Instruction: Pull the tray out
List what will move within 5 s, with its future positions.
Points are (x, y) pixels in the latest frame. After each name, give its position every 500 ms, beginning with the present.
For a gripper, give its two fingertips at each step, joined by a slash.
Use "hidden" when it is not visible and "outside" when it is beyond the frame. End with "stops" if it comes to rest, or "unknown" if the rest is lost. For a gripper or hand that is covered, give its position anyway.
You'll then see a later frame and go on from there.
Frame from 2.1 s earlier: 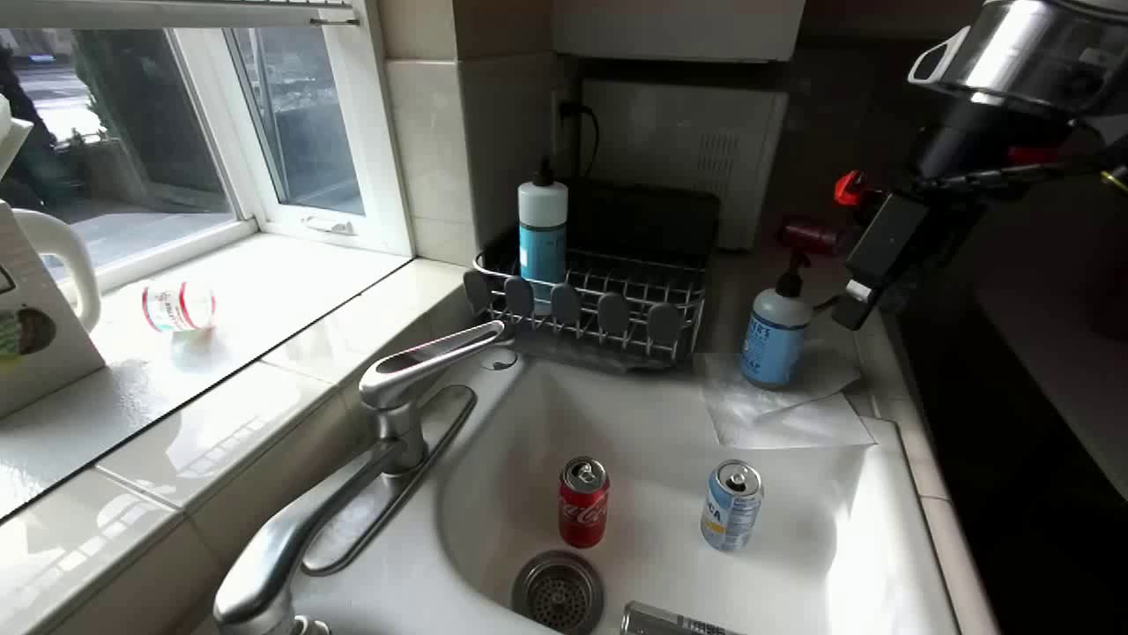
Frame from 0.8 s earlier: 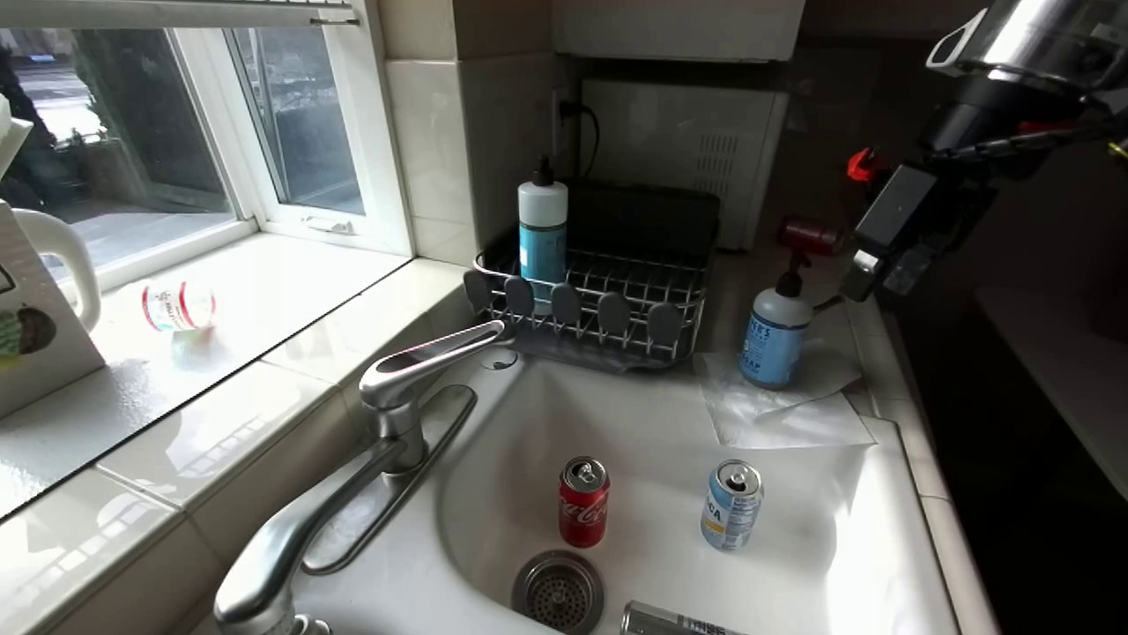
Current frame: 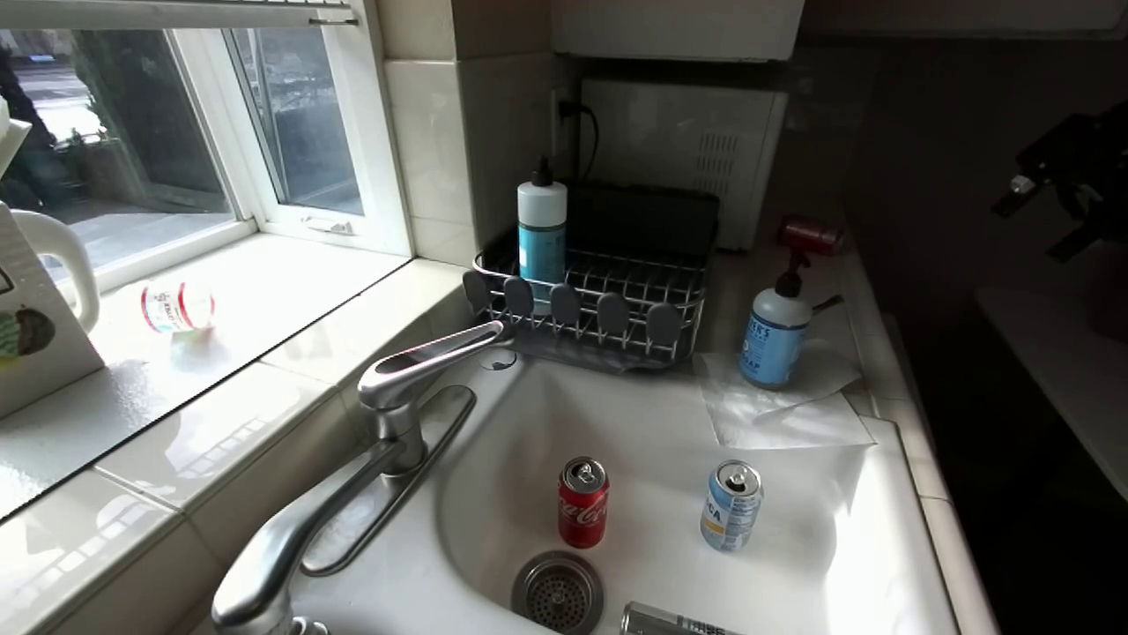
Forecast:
black robot gripper: (999, 212)/(1057, 256) (991, 249)/(1040, 300) (983, 286)/(1023, 344) (974, 323)/(1005, 386) (965, 348)/(991, 409) (957, 363)/(976, 422) (950, 370)/(966, 427) (941, 375)/(957, 429) (933, 380)/(949, 432) (926, 383)/(942, 433) (920, 386)/(936, 435)

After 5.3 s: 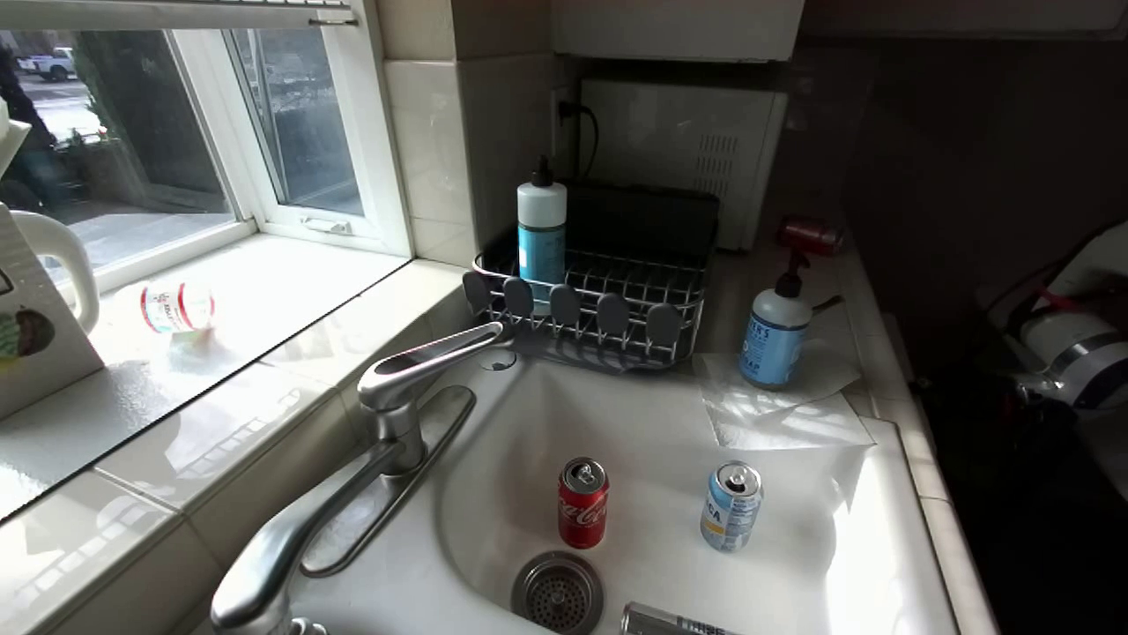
white pull-out tray: hidden (864, 379) (875, 380) (895, 382) (924, 387) (937, 389) stops
black robot gripper: (916, 388)/(932, 436) (915, 393)/(928, 424) (915, 396)/(925, 415) (926, 399)/(935, 415) (954, 406)/(961, 420) (968, 409)/(975, 424) (996, 407)/(1003, 437) (1024, 400)/(1031, 452) (1058, 409)/(1066, 466) outside outside

